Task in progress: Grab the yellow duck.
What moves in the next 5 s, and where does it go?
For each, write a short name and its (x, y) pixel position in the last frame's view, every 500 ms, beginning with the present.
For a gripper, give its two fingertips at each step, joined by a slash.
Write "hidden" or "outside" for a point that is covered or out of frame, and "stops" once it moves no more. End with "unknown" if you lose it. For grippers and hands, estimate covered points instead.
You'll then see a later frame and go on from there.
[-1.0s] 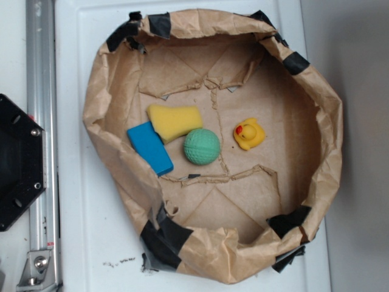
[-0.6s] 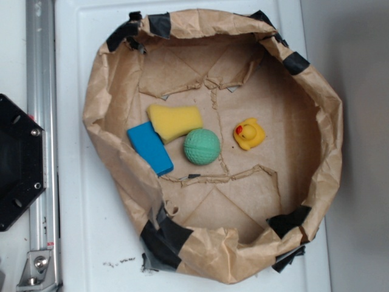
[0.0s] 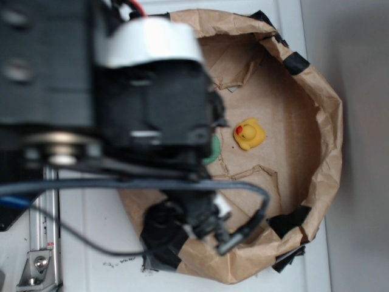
yellow rubber duck: (249, 134) (249, 134) (249, 134) (249, 134) (249, 134) (249, 134) (249, 134) (249, 134) (249, 134) (248, 132) (241, 125)
black robot gripper: (191, 204)/(134, 149) (258, 147)/(204, 94) (258, 139)/(206, 92) (267, 134)/(217, 90) (265, 132)/(222, 99) (270, 131)/(228, 98) (269, 135)/(226, 102) (260, 139)/(218, 106) (258, 130)/(216, 98) (266, 134)/(227, 101) (272, 135)/(235, 100)

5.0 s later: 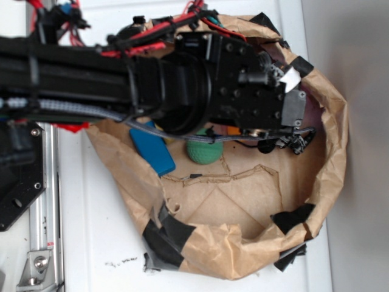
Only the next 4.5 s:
yellow rubber duck: (241, 125) (236, 126) (232, 127) (232, 127) (232, 127) hidden hidden (222, 122) hidden hidden
green dimpled ball: (204, 147) (204, 146) (203, 146) (203, 146) (202, 146) (200, 146) (197, 149) (192, 153) (194, 155) (202, 152)
black robot gripper: (272, 135)/(235, 100) (262, 137)/(223, 102) (249, 137)/(208, 102) (245, 131)/(204, 96) (241, 128)/(200, 92) (240, 136)/(201, 97) (235, 143)/(199, 102) (228, 146)/(195, 106) (229, 144)/(201, 106) (238, 133)/(214, 107)

